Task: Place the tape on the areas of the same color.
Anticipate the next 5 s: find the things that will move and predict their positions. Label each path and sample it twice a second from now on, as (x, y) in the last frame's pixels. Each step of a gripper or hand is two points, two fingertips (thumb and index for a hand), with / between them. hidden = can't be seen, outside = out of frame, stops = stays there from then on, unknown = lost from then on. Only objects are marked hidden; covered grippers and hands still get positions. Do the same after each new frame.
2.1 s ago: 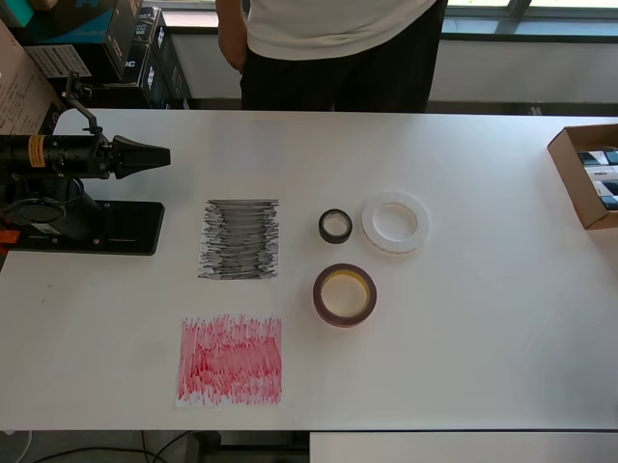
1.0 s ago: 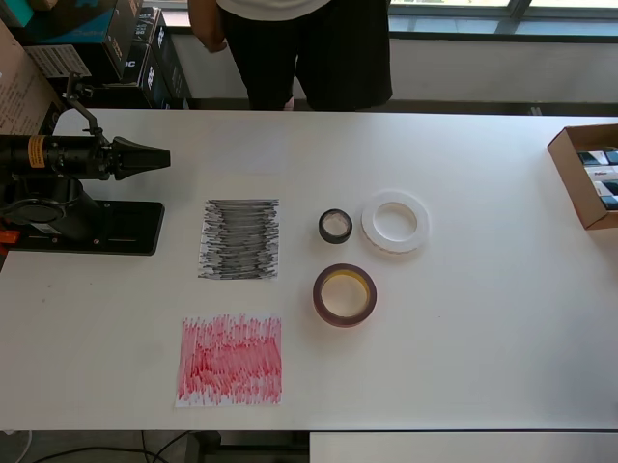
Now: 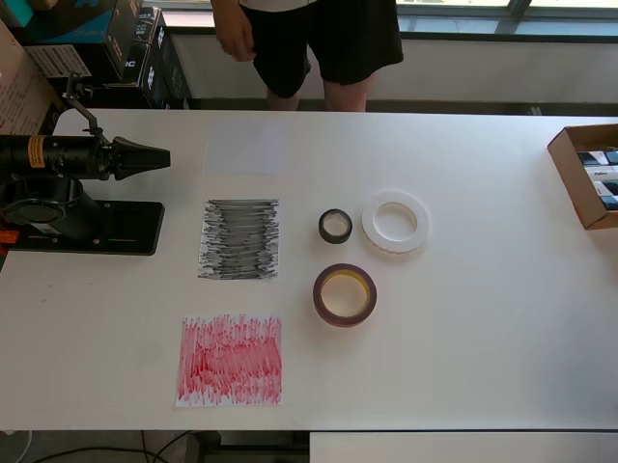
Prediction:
hand on the left: (252, 52)/(243, 60) (254, 36)/(250, 46) (256, 21)/(256, 32) (230, 12)/(234, 23) outside outside (233, 34)/(230, 45) (296, 26)/(292, 35) (359, 54)/(354, 60) (425, 42)/(416, 47) (468, 2)/(462, 5)
robot's right gripper: (169, 157)/(169, 157) (169, 157)/(169, 157) (166, 144)/(166, 144) (193, 97)/(193, 97) (238, 91)/(238, 91) (227, 144)/(227, 144) (239, 177)/(239, 177) (298, 166)/(298, 166) (310, 172)/(310, 172) (330, 182)/(330, 185) (332, 199)/(331, 210)

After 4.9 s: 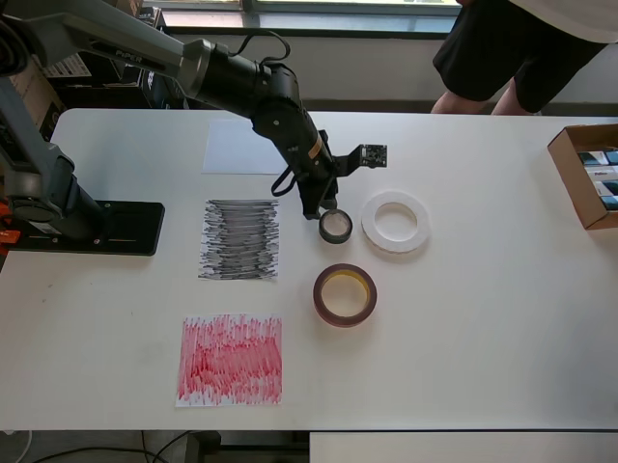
small black tape roll: (335, 226) (335, 226) (335, 224) (337, 218) (337, 219) (345, 223) (346, 222) (345, 222) (342, 224) (340, 224) (317, 224)
hand on the left: (468, 2)/(462, 5) outside outside (267, 25)/(261, 34) (261, 44)/(258, 55) (272, 54)/(268, 65) (276, 51)/(273, 60) stops
hand on the right: outside outside (474, 36)/(484, 44) (450, 93)/(493, 108) (458, 111)/(499, 136) stops
robot's right gripper: (332, 193)/(332, 202) (348, 201)/(346, 212) (344, 209)/(342, 220) (342, 208)/(341, 218) (342, 208)/(341, 218) (354, 198)/(353, 209) (352, 200)/(352, 211) (350, 203)/(349, 214) (347, 208)/(346, 213) (347, 210)/(347, 214) (324, 206)/(324, 210)

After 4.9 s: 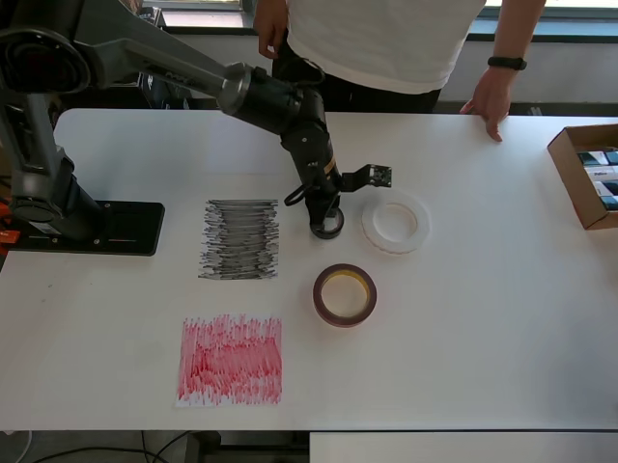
small black tape roll: (326, 222) (279, 233) (256, 238) (243, 239) stops
robot's right gripper: (332, 207)/(332, 211) (282, 215)/(283, 219) (251, 227)/(252, 230) (242, 220)/(244, 224) (242, 220)/(244, 224) (242, 216)/(245, 226) (248, 196)/(253, 205) (278, 187)/(280, 198) (342, 208)/(340, 220) (382, 238)/(379, 251) (360, 252)/(356, 265)

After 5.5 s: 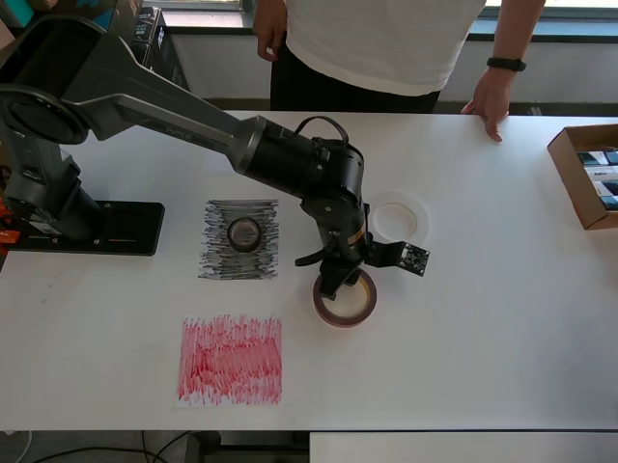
dark red tape roll: (345, 295) (345, 295) (345, 295) (345, 295) (341, 300) (297, 321) (257, 335) (231, 347) (224, 360) (227, 359) (229, 358)
robot's right gripper: (353, 263)/(349, 276) (361, 264)/(357, 276) (359, 261)/(356, 273) (356, 264)/(353, 276) (353, 270)/(351, 276) (337, 270)/(337, 276) (264, 298)/(263, 303) (242, 317)/(241, 323) (237, 324)/(236, 330) stops

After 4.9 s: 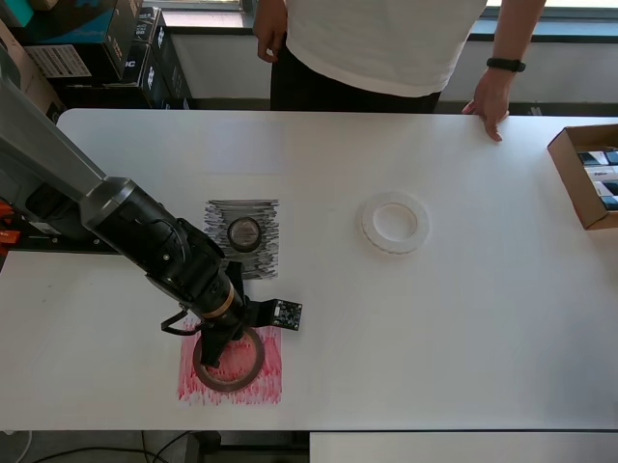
white tape roll: (395, 222) (395, 222) (395, 222) (389, 207) (381, 189) (344, 173) (287, 160) (253, 151) stops
hand on the left: (276, 53)/(273, 62) (276, 52)/(273, 62) (274, 51)/(271, 60) (272, 44)/(268, 53) (269, 35)/(264, 45) (268, 36)/(262, 45) (266, 42)/(261, 51) (267, 50)/(262, 60) stops
hand on the right: (463, 113)/(500, 140) (463, 113)/(500, 140) (463, 113)/(500, 140) (432, 130)/(462, 153) (392, 152)/(413, 169) (394, 147)/(408, 165) (423, 125)/(431, 146) (438, 115)/(445, 139) (434, 117)/(446, 144) stops
robot's right gripper: (241, 322)/(239, 328) (242, 316)/(239, 334) (290, 311)/(288, 331) (364, 224)/(363, 243) (385, 173)/(382, 190) (394, 187)/(389, 203) (393, 189)/(388, 205) (387, 169)/(384, 184) (372, 143)/(374, 158) (307, 114)/(311, 129) (256, 111)/(262, 125)

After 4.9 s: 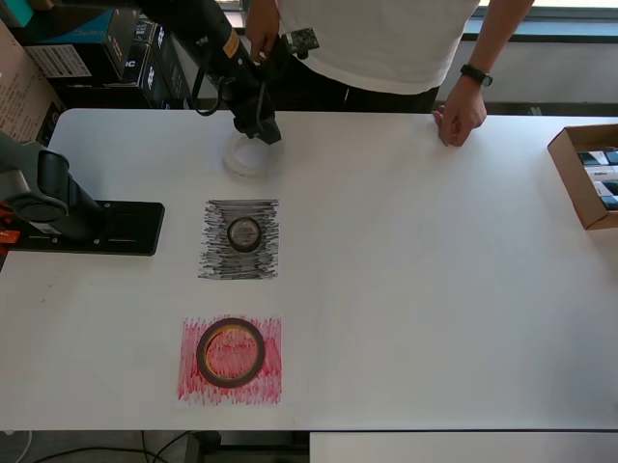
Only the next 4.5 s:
hand on the left: (267, 55)/(263, 64) (267, 54)/(264, 63) (267, 53)/(264, 62) (267, 53)/(265, 62) (267, 53)/(265, 62) (267, 53)/(266, 63) (265, 46)/(261, 55) (262, 32)/(261, 40) (267, 26)/(270, 34) outside
hand on the right: (434, 114)/(446, 144) (434, 114)/(446, 144) (434, 114)/(446, 144) (434, 114)/(446, 144) (434, 114)/(446, 144) (434, 114)/(446, 144) (434, 114)/(446, 143) (424, 103)/(433, 126) (404, 61)/(410, 73) (397, 21)/(403, 27)
robot's right gripper: (266, 114)/(271, 128) (216, 111)/(222, 123) (168, 143)/(169, 149) (148, 152)/(148, 155) (139, 144)/(138, 148) (139, 139)/(137, 142) (127, 105)/(125, 108) (132, 103)/(132, 103) (157, 135)/(157, 136) (164, 147)/(164, 147)

